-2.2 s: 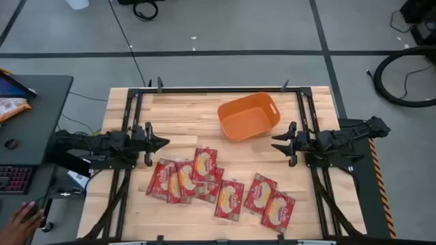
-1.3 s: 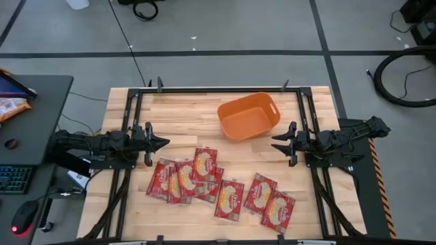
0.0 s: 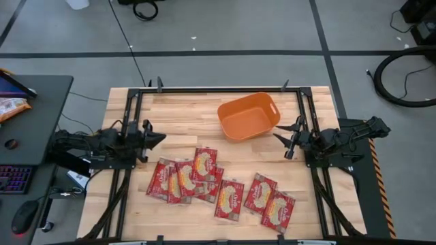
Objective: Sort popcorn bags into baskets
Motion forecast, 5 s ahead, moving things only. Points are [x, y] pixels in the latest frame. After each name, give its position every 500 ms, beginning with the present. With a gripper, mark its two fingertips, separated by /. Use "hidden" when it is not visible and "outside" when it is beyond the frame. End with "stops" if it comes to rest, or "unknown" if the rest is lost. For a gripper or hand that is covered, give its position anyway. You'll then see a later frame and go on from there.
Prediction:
red popcorn bag: [204, 164] [204, 164] [204, 164] [204, 164] [204, 164] [204, 164] [204, 164] [203, 164] [201, 153] [208, 135] [227, 129]
robot's left gripper: [166, 135]/[166, 136] [161, 139]/[161, 139] [156, 144]/[156, 145] [156, 130]/[156, 131] [156, 124]/[156, 128] stops
robot's right gripper: [272, 133]/[275, 126] [286, 137]/[285, 129] [277, 130]/[277, 123] [244, 137]/[245, 129] [226, 152]/[226, 144] [220, 166]/[215, 158] [218, 165]/[213, 159] [213, 166]/[209, 164] [209, 155]/[208, 155] [218, 127]/[218, 126] [249, 124]/[249, 124]

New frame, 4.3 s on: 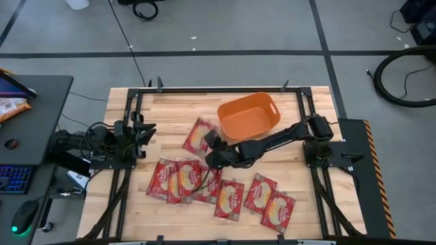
red popcorn bag: [200, 137] [219, 132] [238, 126] [246, 124] stops
robot's left gripper: [156, 124]/[156, 128] [157, 124]/[157, 128] [157, 124]/[157, 128] [157, 124]/[157, 128] [157, 124]/[157, 128] [157, 124]/[158, 128] [160, 125]/[160, 128] [166, 132]/[166, 135] [168, 136]/[167, 139] stops
robot's right gripper: [209, 138]/[209, 138] [238, 122]/[238, 122] [253, 126]/[253, 125] [248, 123]/[247, 117] [219, 148]/[216, 142] [208, 172]/[204, 166] [197, 186]/[194, 179] [187, 200]/[185, 192] [189, 199]/[186, 189] [191, 189]/[190, 185] [192, 184]/[192, 183]

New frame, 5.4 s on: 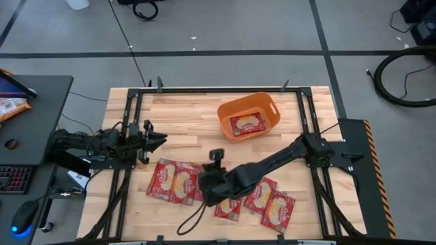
red popcorn bag: [210, 170] [227, 142] [248, 119] stops
robot's right gripper: [203, 165]/[203, 164] [225, 135]/[225, 135] [247, 112]/[247, 112] [261, 104]/[261, 104] [243, 118]/[245, 116] [222, 127]/[225, 121] [205, 162]/[205, 154] [219, 190]/[218, 182] [249, 195]/[248, 188] [244, 193]/[243, 186] [251, 196]/[248, 190]

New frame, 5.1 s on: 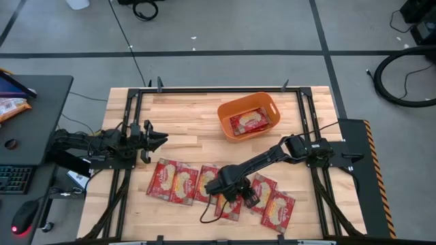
red popcorn bag: [260, 194] [260, 194] [264, 193] [258, 179] [254, 147] [253, 123] stops
robot's right gripper: [252, 195]/[249, 190] [255, 194]/[251, 189] [258, 189]/[257, 189] [253, 177]/[252, 176] [248, 154]/[248, 153] [251, 115]/[251, 115] [252, 112]/[252, 111] [254, 123]/[254, 121] [244, 124]/[245, 116] [223, 157]/[222, 149] [228, 192]/[225, 183]

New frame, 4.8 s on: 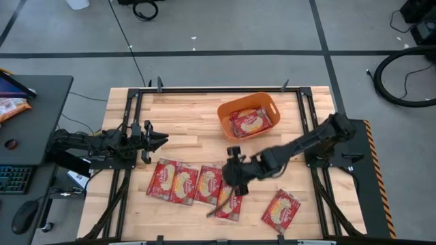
red popcorn bag: [230, 200] [230, 200] [229, 200] [227, 198] [233, 186] [251, 156] [259, 141] [255, 134] [252, 127] [249, 122] [250, 120]
red popcorn bag: [208, 184] [208, 184] [208, 184] [208, 183] [207, 176] [206, 158] stops
robot's right gripper: [224, 177]/[223, 168] [238, 205]/[233, 199] [243, 201]/[238, 197] [235, 201]/[232, 198] [235, 192]/[234, 192] [255, 160]/[255, 160] [261, 147]/[261, 146] [263, 130]/[263, 129] [256, 125]/[256, 124] [253, 130]/[253, 125] [229, 145]/[229, 139]

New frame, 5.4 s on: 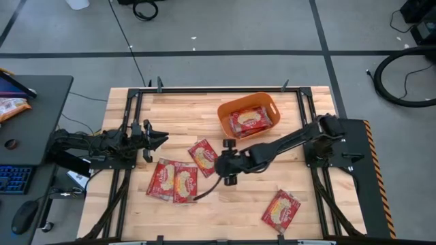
red popcorn bag: [206, 158] [206, 157] [212, 158] [228, 161] [236, 163] [236, 163] [236, 163] [237, 163] [238, 162] [240, 164] [243, 165]
robot's right gripper: [218, 164]/[218, 158] [205, 177]/[205, 172] [212, 170]/[213, 165] [242, 177]/[241, 171] [230, 173]/[231, 167] [228, 177]/[230, 169] [229, 175]/[232, 165] [234, 173]/[235, 170] [238, 172]/[238, 172] [239, 170]/[239, 170] [244, 165]/[244, 165]

